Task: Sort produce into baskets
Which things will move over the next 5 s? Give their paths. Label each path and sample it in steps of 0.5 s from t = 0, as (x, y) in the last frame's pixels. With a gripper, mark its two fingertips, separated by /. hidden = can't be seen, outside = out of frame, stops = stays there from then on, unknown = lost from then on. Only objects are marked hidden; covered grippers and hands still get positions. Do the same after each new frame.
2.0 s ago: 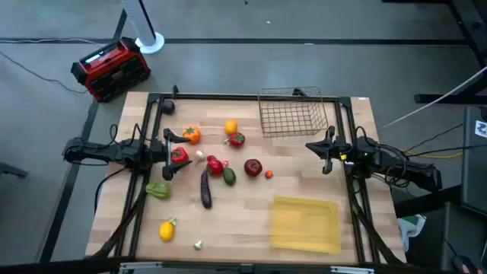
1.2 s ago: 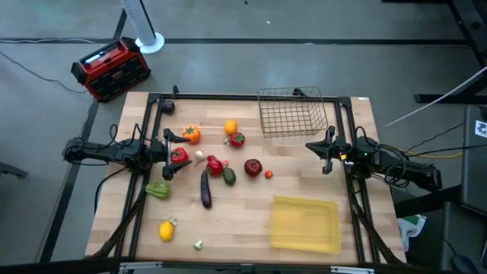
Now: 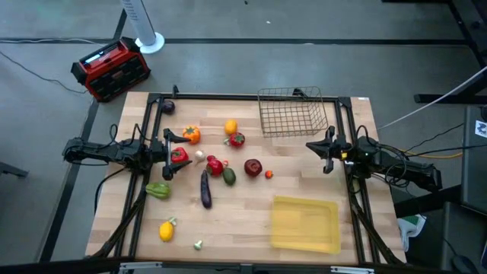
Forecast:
robot's right gripper: (306, 144)/(306, 144) (309, 143)/(309, 140) (309, 146)/(310, 136) (311, 143)/(311, 133) (291, 143)/(293, 134) (272, 165)/(272, 156) (268, 175)/(269, 165) (268, 179)/(269, 169) (268, 180)/(269, 170) (267, 177)/(268, 172) (270, 180)/(271, 175)

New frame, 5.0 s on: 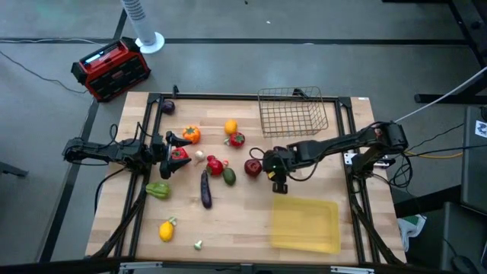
robot's right gripper: (270, 180)/(271, 175) (277, 208)/(277, 203) (280, 215)/(279, 209) (282, 216)/(281, 205) (283, 218)/(281, 206) (283, 218)/(281, 206) (285, 224)/(283, 207) (287, 227)/(285, 210) (286, 225)/(285, 208) (261, 186)/(264, 168) (252, 173)/(256, 157)

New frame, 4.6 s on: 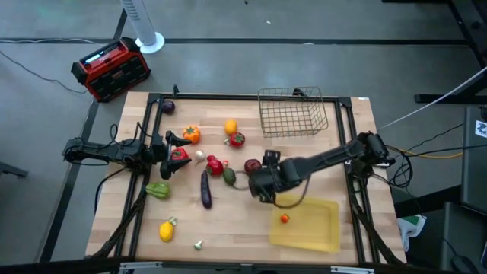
robot's right gripper: (260, 182)/(263, 165) (250, 170)/(256, 155) (251, 174)/(255, 159) (251, 174)/(255, 160) (252, 172)/(255, 161) (257, 181)/(260, 169) (270, 214)/(271, 200) (285, 217)/(287, 203) (287, 211)/(290, 198) (287, 211)/(290, 198) (290, 213)/(294, 193)

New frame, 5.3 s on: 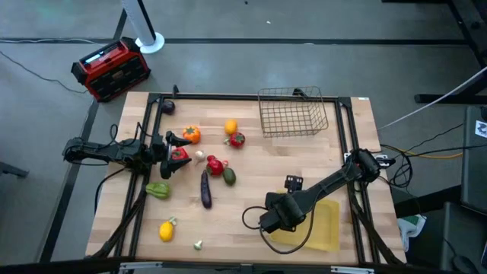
long purple eggplant: (205, 190) (205, 190) (205, 190) (205, 190) (205, 190) (206, 190) (211, 191) (230, 192) (256, 141) (263, 110) (266, 106)
robot's left gripper: (192, 143)/(191, 160) (193, 144)/(191, 158) (201, 150)/(200, 164) (201, 179)/(211, 188) (198, 193)/(213, 197) (202, 193)/(212, 195) (208, 195)/(214, 196) (223, 200)/(229, 202) (256, 145)/(260, 148) (262, 111)/(267, 115) (265, 111)/(269, 115)
robot's right gripper: (288, 209)/(292, 190) (282, 198)/(286, 177) (287, 186)/(292, 165) (285, 180)/(289, 160) (290, 173)/(291, 154) (295, 173)/(297, 155) (294, 175)/(296, 158) stops

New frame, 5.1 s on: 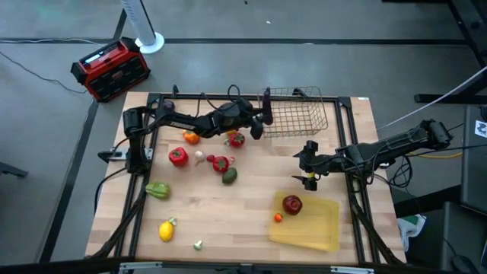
long purple eggplant: (267, 107) (267, 110) (267, 115) (266, 120) stops
robot's left gripper: (265, 110)/(270, 116) (265, 111)/(269, 116) (263, 109)/(268, 117) (261, 106)/(268, 115) (243, 107)/(250, 116) (222, 124)/(227, 133) (220, 133)/(225, 140) (225, 137)/(230, 145) stops

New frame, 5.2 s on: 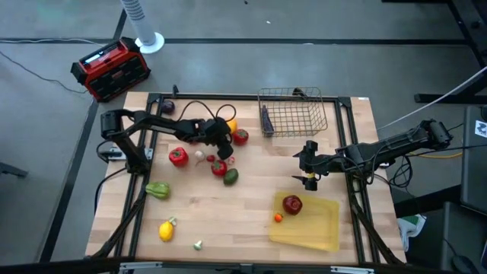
small pale green floret: (229, 137) (240, 126) (257, 117) (268, 119) hidden hidden hidden (266, 135) stops
robot's left gripper: (228, 139)/(231, 142) (244, 124)/(246, 128) (260, 110)/(262, 114) (272, 119)/(274, 122) (271, 119)/(274, 124) (268, 117)/(275, 126) (268, 113)/(274, 124) (252, 108)/(259, 120) (240, 121)/(245, 133) (242, 129)/(247, 140) (242, 132)/(246, 143)

